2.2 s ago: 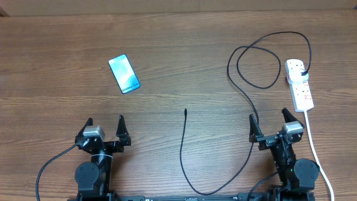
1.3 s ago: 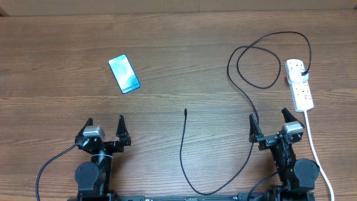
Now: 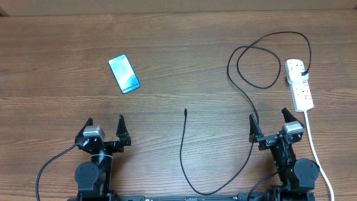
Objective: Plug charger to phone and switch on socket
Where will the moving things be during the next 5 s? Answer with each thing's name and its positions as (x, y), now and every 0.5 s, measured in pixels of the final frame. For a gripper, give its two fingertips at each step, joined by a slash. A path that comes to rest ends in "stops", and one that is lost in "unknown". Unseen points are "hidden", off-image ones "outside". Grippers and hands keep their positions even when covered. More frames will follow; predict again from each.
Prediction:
robot's left gripper: (92, 120)/(121, 117) (92, 120)/(121, 117) (92, 120)/(121, 117) (93, 120)/(121, 117) (93, 123)/(122, 120) (89, 117)/(120, 114) (89, 101)/(120, 97) (92, 98)/(122, 94) (94, 100)/(123, 96) (94, 101)/(123, 97) (99, 100)/(128, 97)

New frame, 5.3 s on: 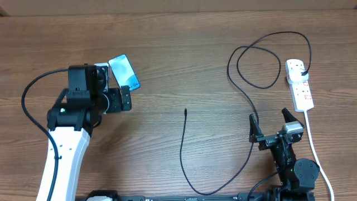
robot's left gripper: (99, 97)/(128, 94) (110, 86)/(138, 84) (112, 83)/(140, 81) (112, 83)/(140, 81) (112, 84)/(140, 81) (112, 85)/(139, 80) (116, 74)/(142, 67) (119, 78)/(143, 68) (109, 75)/(131, 60) (112, 71)/(133, 56) (111, 75)/(133, 61)

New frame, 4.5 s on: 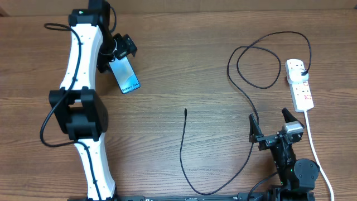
robot's left gripper: (112, 71)/(133, 56) (111, 75)/(133, 61) (113, 77)/(134, 64) (113, 76)/(134, 63) (113, 76)/(134, 63) (113, 75)/(134, 62) (111, 74)/(133, 61) (113, 75)/(133, 62) (113, 75)/(134, 63) (113, 76)/(133, 63) (113, 78)/(134, 66)

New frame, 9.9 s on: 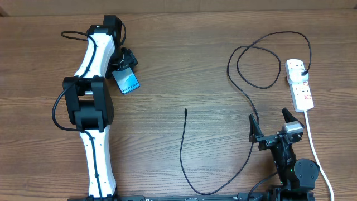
blue-screen smartphone: (123, 74) (123, 74) (123, 74) (123, 74) (123, 74) (125, 68) (141, 55) (160, 46) (166, 42) (166, 39) (166, 38)
robot's left gripper: (114, 77)/(131, 68) (115, 77)/(131, 68) (115, 77)/(130, 68) (115, 77)/(130, 68) (116, 76)/(131, 68) (117, 68)/(133, 59) (138, 58)/(150, 44) (161, 51)/(165, 31) (166, 45)/(167, 23) stops

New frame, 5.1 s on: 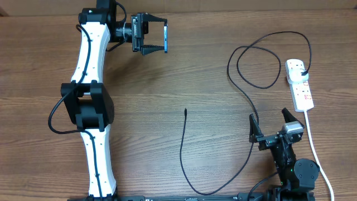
blue-screen smartphone: (166, 38) (168, 39) (169, 39) (169, 40) (170, 41) (168, 44) (163, 61) (167, 71) stops
robot's left gripper: (167, 44)/(166, 21) (169, 45)/(169, 22) (169, 45)/(169, 22) (169, 45)/(169, 23) (169, 47)/(170, 24) (166, 51)/(169, 30) (161, 71)/(170, 53) (163, 82)/(176, 67) (163, 82)/(177, 68) (163, 82)/(177, 68) (164, 80)/(177, 65)
robot's right gripper: (253, 116)/(282, 109) (253, 116)/(282, 109) (253, 116)/(282, 109) (253, 116)/(282, 109) (253, 116)/(282, 109) (253, 116)/(282, 109) (253, 116)/(282, 109) (252, 116)/(281, 109) (252, 115)/(278, 108) (252, 91)/(276, 84) (229, 75)/(234, 69)

